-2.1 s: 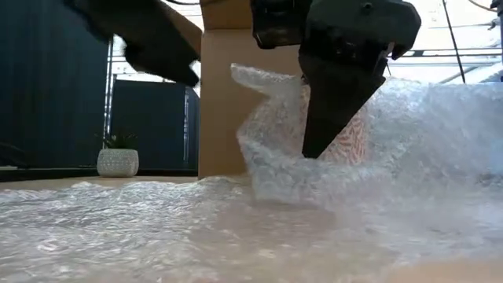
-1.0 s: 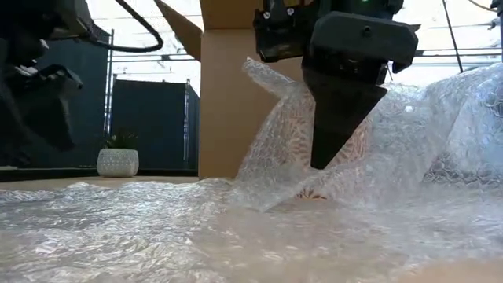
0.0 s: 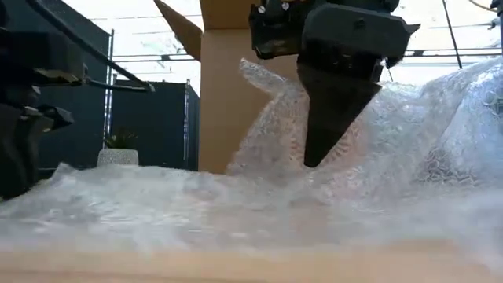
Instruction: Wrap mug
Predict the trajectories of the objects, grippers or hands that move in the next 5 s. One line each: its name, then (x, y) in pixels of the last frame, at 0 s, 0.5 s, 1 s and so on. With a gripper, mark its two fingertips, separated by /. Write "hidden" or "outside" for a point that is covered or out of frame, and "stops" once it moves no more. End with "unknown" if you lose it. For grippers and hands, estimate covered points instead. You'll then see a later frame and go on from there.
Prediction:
orange and white patterned mug: (321, 140) (294, 140) (288, 140) (294, 140) (302, 139) (304, 139) (305, 138) (306, 138) (307, 137) (308, 136) (311, 136)
clear bubble wrap sheet: (296, 175) (282, 183) (278, 185) (280, 186) (282, 187) (286, 185) (290, 182) (285, 179) (284, 179) (287, 186) (281, 189)
left gripper: (5, 200)/(18, 194) (1, 174)/(17, 170) (70, 108)/(85, 102) (160, 90)/(168, 83) (251, 86)/(249, 79) (273, 85)/(269, 79) (278, 85)/(273, 80) (279, 85)/(274, 80) (279, 85)/(274, 80) (269, 75)/(271, 78) (253, 57)/(264, 71)
right gripper: (311, 167)/(316, 156) (264, 148)/(282, 144) (253, 145)/(274, 141) (264, 149)/(282, 144) (278, 155)/(293, 146) (288, 119)/(301, 120) (296, 73)/(308, 87) (315, 36)/(324, 59) (303, 62)/(316, 78) (306, 110)/(314, 114) (304, 146)/(312, 140)

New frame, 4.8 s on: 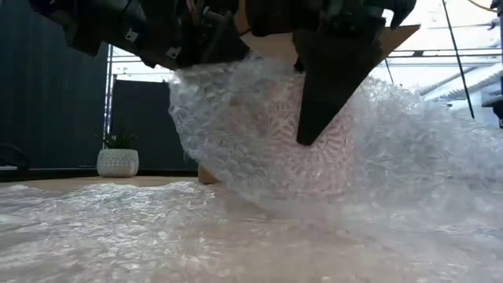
orange and white patterned mug: (311, 136) (311, 137) (311, 138) (324, 138) (330, 138) stops
clear bubble wrap sheet: (281, 189) (281, 189) (281, 188) (283, 187) (288, 184) (292, 181) (294, 182) (293, 184) (293, 184) (296, 182) (299, 179)
left gripper: (255, 59)/(267, 75) (250, 55)/(259, 66) (249, 52)/(254, 60) (278, 66)/(276, 66) (296, 78)/(292, 73) stops
right gripper: (304, 145)/(312, 139) (303, 148)/(312, 141) (303, 151)/(311, 143) (318, 149)/(322, 142) (339, 87)/(338, 97) (351, 52)/(348, 66) (345, 63)/(345, 68) (333, 64)/(337, 68) (324, 34)/(331, 40) (338, 32)/(341, 38) (358, 38)/(355, 44)

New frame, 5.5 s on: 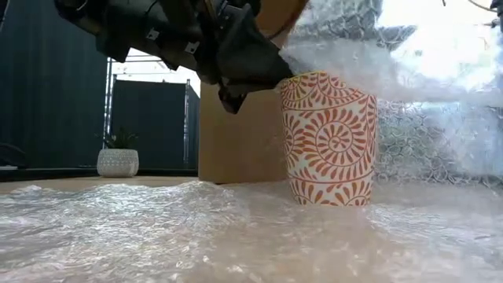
clear bubble wrap sheet: (302, 176) (297, 180) (295, 181) (295, 181) (294, 182) (293, 185) (291, 189) (289, 191) (288, 193) stops
left gripper: (298, 80)/(294, 75) (298, 80)/(294, 75) (298, 80)/(294, 74) (299, 79)/(295, 74) (299, 79)/(295, 74) (299, 79)/(295, 73) (299, 78)/(295, 72) (263, 81)/(262, 75) (204, 87)/(208, 80) (144, 93)/(154, 86) (100, 125)/(118, 122)
right gripper: (377, 45)/(369, 50) (357, 60)/(356, 64) (345, 73)/(348, 75) (342, 70)/(346, 73) (329, 37)/(335, 42) (333, 64)/(336, 70) (336, 92)/(337, 98) (338, 117)/(339, 119) (340, 139)/(340, 134) (342, 162)/(341, 150) (341, 170)/(340, 156)

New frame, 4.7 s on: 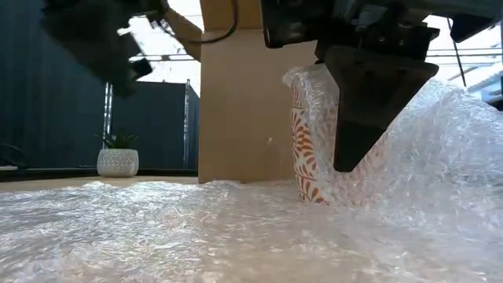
orange and white patterned mug: (338, 137) (336, 137) (335, 138) (332, 137) (328, 137) (323, 137) (322, 139) (323, 137) (327, 138) (331, 139) (334, 140)
clear bubble wrap sheet: (287, 195) (286, 195) (286, 195) (283, 185) (278, 169) (273, 153) (271, 141) (299, 137) (320, 135) (339, 134) (351, 134)
left gripper: (120, 96)/(133, 88) (87, 144)/(109, 144) (30, 179)/(48, 177) (20, 167)/(34, 162) (55, 131)/(66, 128) (89, 94)/(98, 93) (116, 75)/(124, 74) (220, 63)/(227, 61) (255, 69)/(261, 66) (274, 79)/(279, 75) (285, 85)/(289, 80)
right gripper: (343, 171)/(342, 156) (339, 170)/(339, 156) (338, 170)/(338, 156) (332, 162)/(334, 151) (323, 149)/(328, 141) (314, 135)/(322, 132) (317, 89)/(326, 96) (328, 137)/(329, 133) (331, 108)/(333, 106) (333, 60)/(338, 63) (334, 31)/(340, 37)

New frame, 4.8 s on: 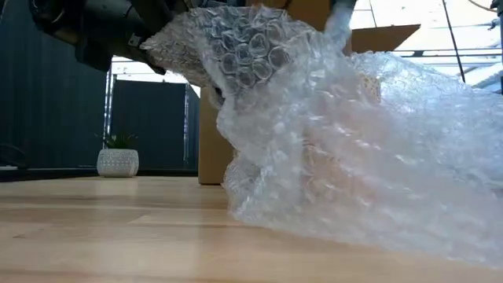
orange and white patterned mug: (334, 140) (335, 140) (337, 141) (344, 140) (329, 142) stops
clear bubble wrap sheet: (351, 134) (351, 135) (351, 138) (376, 126) (380, 117) (381, 115) (381, 115) (378, 114) (376, 112) (381, 110) (383, 111)
left gripper: (285, 85)/(289, 80) (285, 85)/(289, 80) (284, 93)/(288, 88) (321, 47)/(325, 43) (338, 53)/(342, 50) (338, 67)/(342, 63) (338, 67)/(342, 63) (336, 52)/(334, 53) (334, 38)/(326, 43) (314, 7)/(302, 15) (315, 29)/(298, 45)
right gripper: (334, 31)/(340, 37) outside (457, 78)/(479, 68) (457, 92)/(417, 61) (387, 101)/(377, 88) (385, 63)/(378, 57) (395, 69)/(387, 62) (391, 77)/(384, 69) (387, 85)/(380, 76) (399, 84)/(391, 76) (399, 84)/(390, 76)

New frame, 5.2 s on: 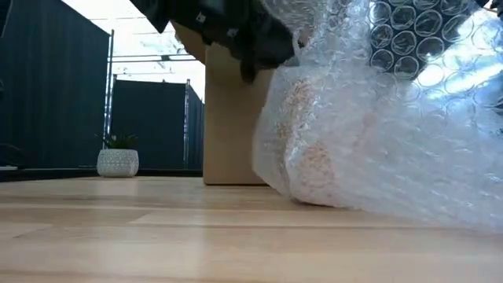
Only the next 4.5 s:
orange and white patterned mug: (332, 141) (335, 141) (334, 142) (333, 142) (336, 142) (342, 141) (347, 140) stops
clear bubble wrap sheet: (384, 112) (381, 112) (381, 112) (378, 121) (383, 126) (391, 129) (398, 132) (392, 132) (396, 132) (398, 132)
left gripper: (323, 42)/(304, 63) (334, 45)/(305, 93) (332, 50)/(304, 93) (329, 54)/(303, 94) (327, 62)/(307, 90) (326, 72)/(313, 84) (324, 81)/(319, 78) stops
right gripper: (398, 84)/(390, 76) (396, 78)/(387, 71) (347, 65)/(362, 64) (331, 115)/(344, 111) (335, 125)/(344, 121) (340, 122)/(348, 119) (346, 119)/(352, 116) (336, 50)/(344, 57) (340, 53)/(347, 57) (351, 74)/(358, 75)

